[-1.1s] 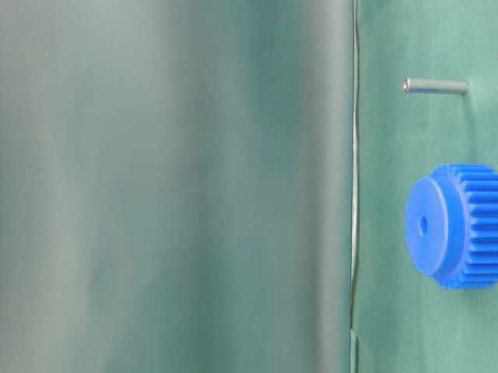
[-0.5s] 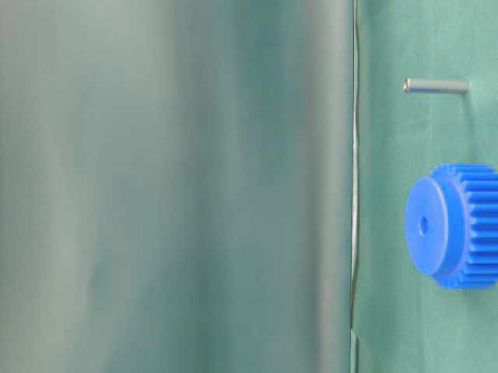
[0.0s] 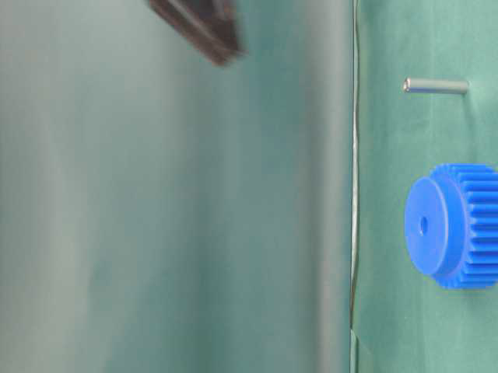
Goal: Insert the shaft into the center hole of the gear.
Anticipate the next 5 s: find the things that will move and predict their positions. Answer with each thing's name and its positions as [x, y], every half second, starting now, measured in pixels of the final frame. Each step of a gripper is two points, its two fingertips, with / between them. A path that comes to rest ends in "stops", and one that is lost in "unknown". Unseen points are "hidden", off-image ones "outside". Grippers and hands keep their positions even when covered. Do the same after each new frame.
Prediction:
silver metal shaft: [437, 86] [437, 86] [437, 86] [433, 85] [383, 90] [315, 110] [325, 152] [357, 192] [389, 232] [391, 232] [379, 227]
robot's right gripper: [200, 43]/[208, 54] [383, 90]/[361, 85] [427, 99]/[400, 90] [420, 93]/[414, 92] [372, 101]/[369, 99] [305, 95]/[304, 94] [297, 184]/[295, 181] [310, 237]/[308, 232] [374, 246]/[370, 240] [380, 247]/[376, 242] [356, 246]/[352, 240]

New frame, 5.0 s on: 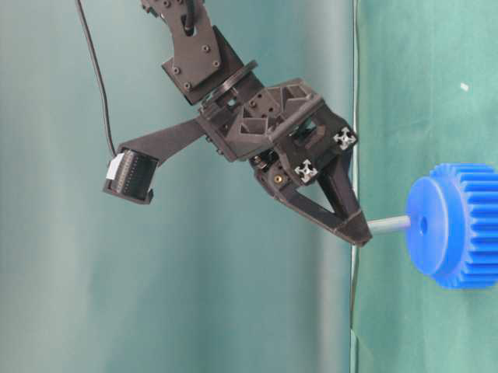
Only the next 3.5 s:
silver metal shaft: [379, 227] [397, 225] [414, 224] [425, 225] [433, 225] [441, 226] stops
robot's right gripper: [356, 246]/[353, 240] [367, 252]/[363, 247] [389, 238]/[384, 233] [419, 239]/[414, 234] [422, 239]/[416, 233] [434, 245]/[412, 226] [422, 249]/[393, 222] [260, 226]/[258, 206]

